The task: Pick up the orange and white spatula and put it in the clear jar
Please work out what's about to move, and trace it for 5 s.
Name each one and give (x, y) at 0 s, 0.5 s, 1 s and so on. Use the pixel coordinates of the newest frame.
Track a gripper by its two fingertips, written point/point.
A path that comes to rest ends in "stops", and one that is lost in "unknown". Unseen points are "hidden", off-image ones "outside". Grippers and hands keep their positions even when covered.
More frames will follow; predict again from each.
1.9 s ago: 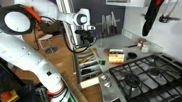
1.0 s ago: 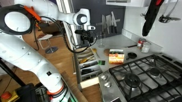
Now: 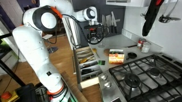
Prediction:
gripper: (98, 43)/(91, 44) (98, 43)/(90, 43) (99, 45)/(91, 44) (100, 49)/(93, 48) (100, 50)/(93, 49) (100, 52)/(93, 53) (99, 54)/(92, 55) (97, 55)/(94, 56) (97, 55)/(95, 55) (99, 54)/(93, 55) (99, 54)/(92, 55)

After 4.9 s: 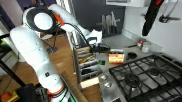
orange and white spatula: (96, 53) (96, 53) (96, 53) (95, 51) (93, 45) (94, 43) (95, 35) (96, 32) (98, 26) (101, 25) (103, 28)
gripper: (99, 54)/(92, 55) (97, 56)/(93, 56) (96, 56)/(95, 56) (96, 53)/(95, 53) (95, 46)/(94, 47) (97, 44)/(96, 44) (98, 32)/(97, 33) (98, 31)/(97, 32) (100, 24)/(100, 25) (102, 21)/(102, 21) (104, 23)/(104, 23)

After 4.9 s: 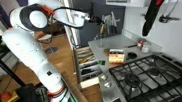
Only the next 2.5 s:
orange and white spatula: (103, 26) (103, 39) (100, 40) stops
gripper: (104, 22)/(104, 23) (103, 25)/(104, 27) (102, 18)/(103, 23) (103, 17)/(101, 23) (102, 20)/(97, 25) (100, 26)/(93, 30)

